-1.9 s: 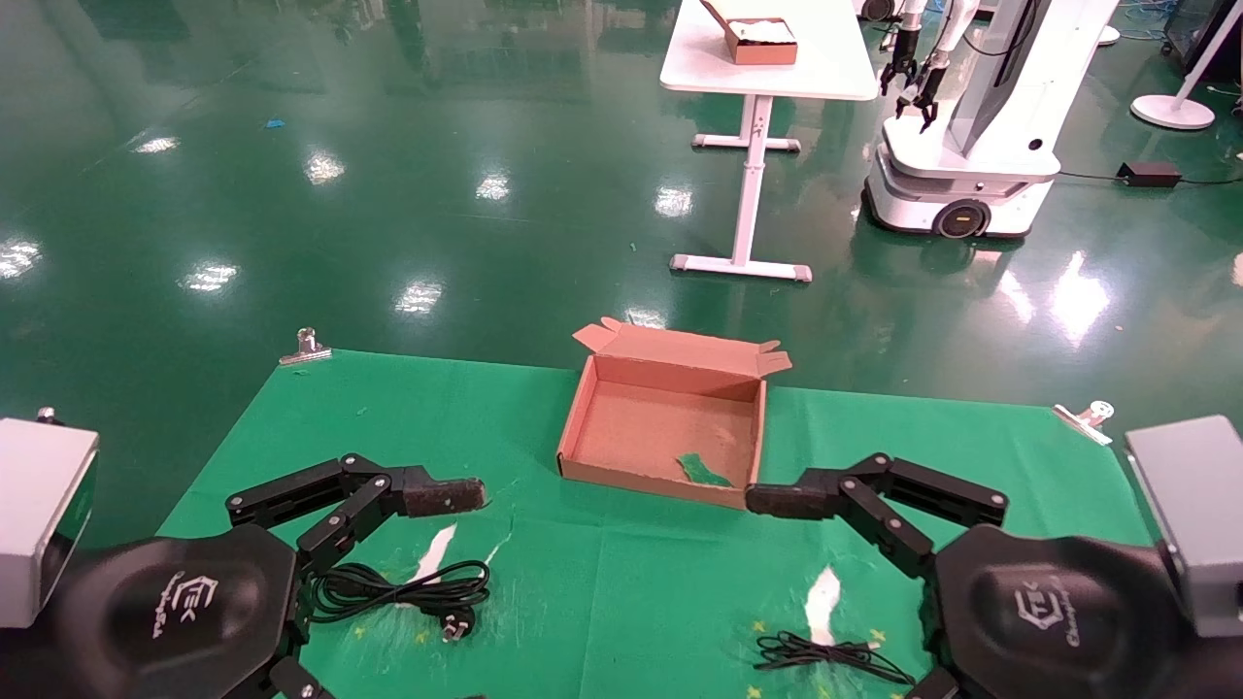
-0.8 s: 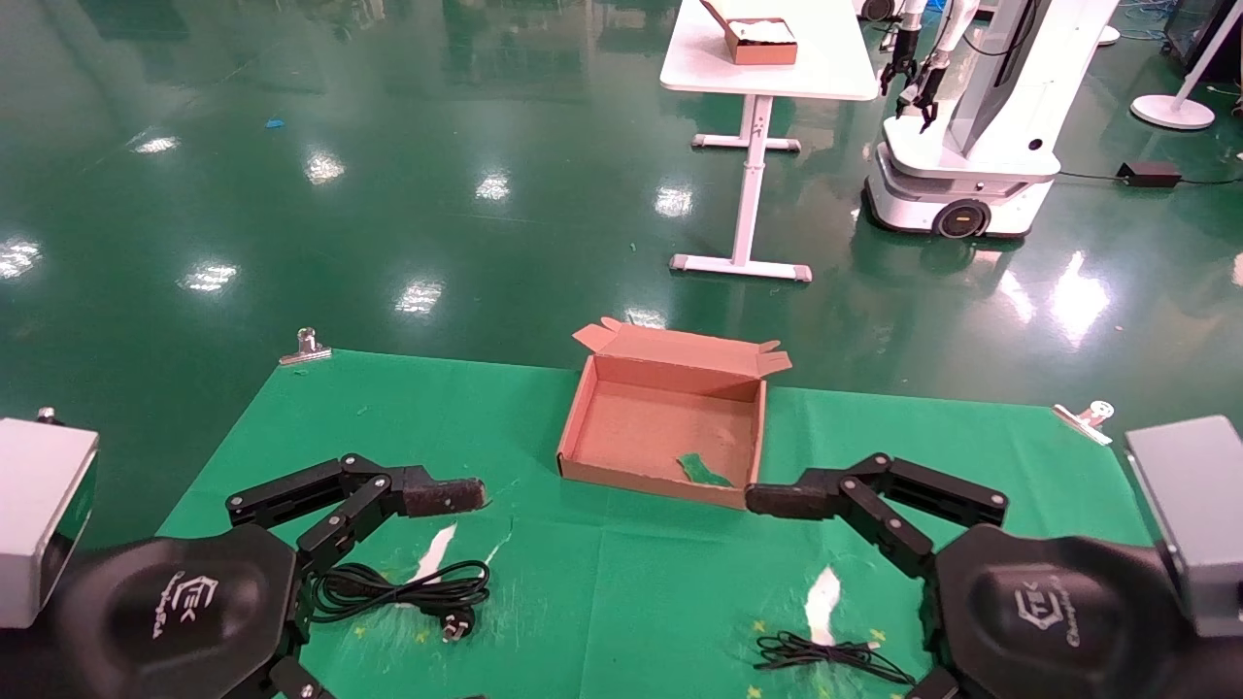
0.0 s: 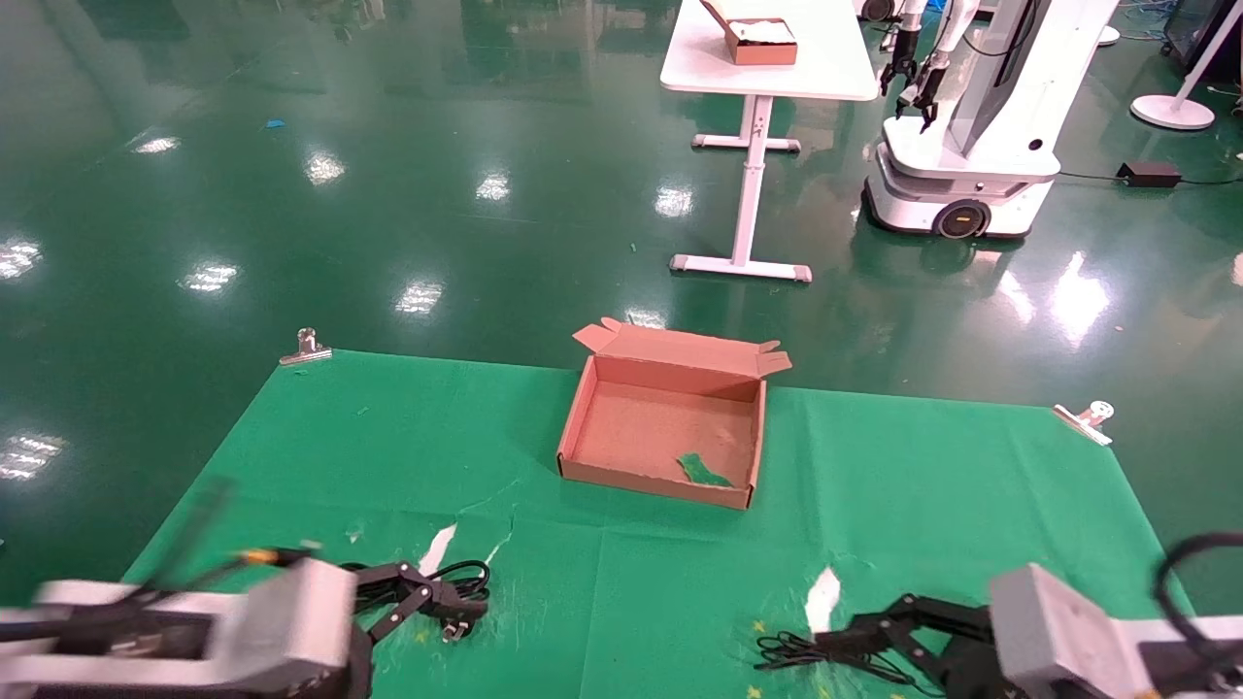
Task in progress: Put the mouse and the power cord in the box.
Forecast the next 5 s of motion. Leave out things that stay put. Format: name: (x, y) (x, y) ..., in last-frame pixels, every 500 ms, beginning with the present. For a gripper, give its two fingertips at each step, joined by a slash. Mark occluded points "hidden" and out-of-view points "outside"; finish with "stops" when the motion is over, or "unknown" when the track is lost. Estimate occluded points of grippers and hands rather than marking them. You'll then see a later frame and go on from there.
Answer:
robot's left gripper: outside/(473, 623) outside/(431, 601) (393, 633)/(399, 553) (398, 611)/(401, 536) (395, 606)/(398, 533) (396, 607)/(399, 533) (396, 607)/(399, 533) (396, 607)/(399, 533) (397, 606)/(399, 535) (399, 598)/(401, 544) (401, 583)/(402, 559)
robot's right gripper: outside/(809, 630) outside/(834, 639) outside/(828, 623) outside/(822, 631) outside/(833, 654) outside/(862, 647) (850, 677)/(835, 593) (826, 661)/(816, 583) (826, 658)/(817, 583) (822, 652)/(815, 593) (816, 635)/(813, 607)

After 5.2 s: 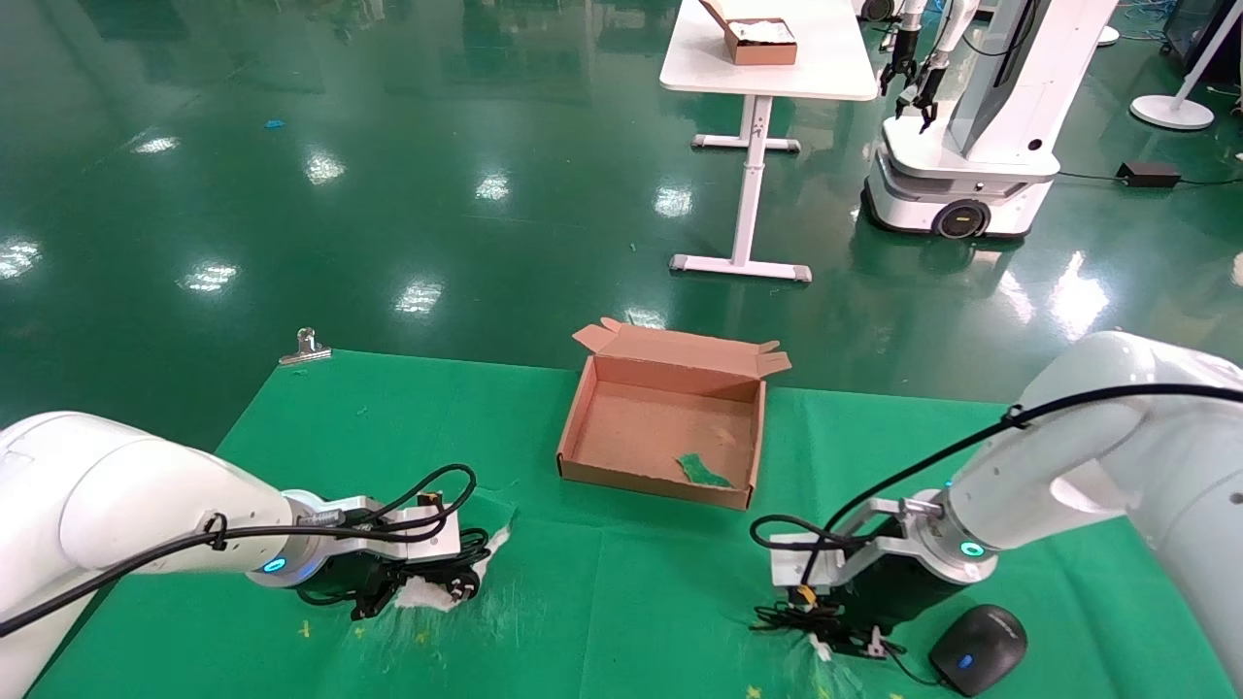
black coiled power cord: (396, 569) (398, 565) (499, 480) (632, 424) (659, 435) (656, 454) stops
black wired mouse: (977, 649) (978, 649) (991, 619) (956, 529) (908, 472) (880, 452) (862, 474) (693, 388) (688, 409) stops
robot's left gripper: (402, 578)/(402, 563) (404, 570)/(404, 560) (505, 487)/(504, 477) (634, 411)/(633, 401) (653, 394)/(653, 384) (594, 381)/(590, 360) (391, 343)/(368, 301) (359, 347)/(327, 287) stops
robot's right gripper: (815, 630)/(813, 613) (820, 618)/(819, 610) (873, 508)/(872, 501) (910, 417)/(910, 410) (922, 392)/(922, 384) (878, 363)/(878, 356) (801, 335)/(800, 328) (672, 304)/(670, 297) (635, 344)/(633, 338) (654, 376)/(652, 369) (653, 380)/(648, 359)

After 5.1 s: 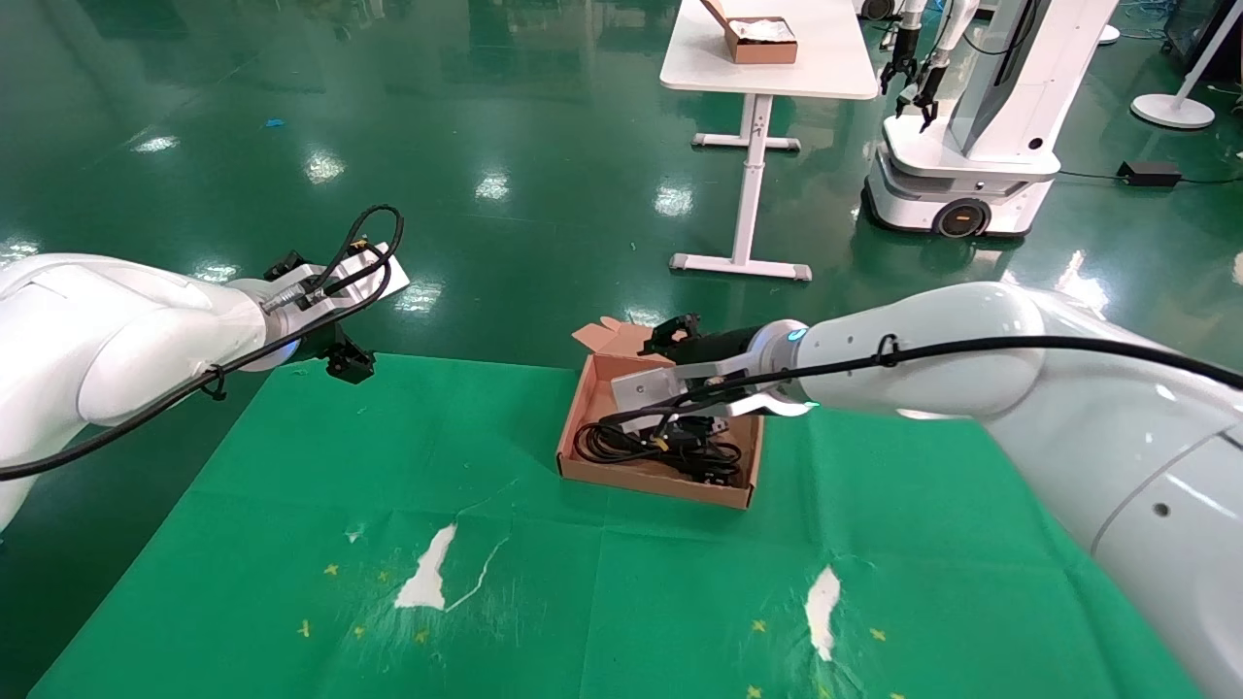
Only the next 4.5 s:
robot's left gripper: (360, 348)/(325, 286) (360, 348)/(325, 286) (360, 348)/(325, 286) (368, 370)/(333, 310) (436, 494)/(398, 441) (512, 567)/(475, 512) (543, 594)/(514, 515) (488, 668)/(481, 515) outside/(458, 526) (466, 697)/(465, 522)
robot's right gripper: (654, 382)/(647, 357) (649, 428)/(642, 372) (627, 493)/(641, 416) (632, 520)/(661, 432) (685, 566)/(713, 451) (755, 664)/(766, 499) stops

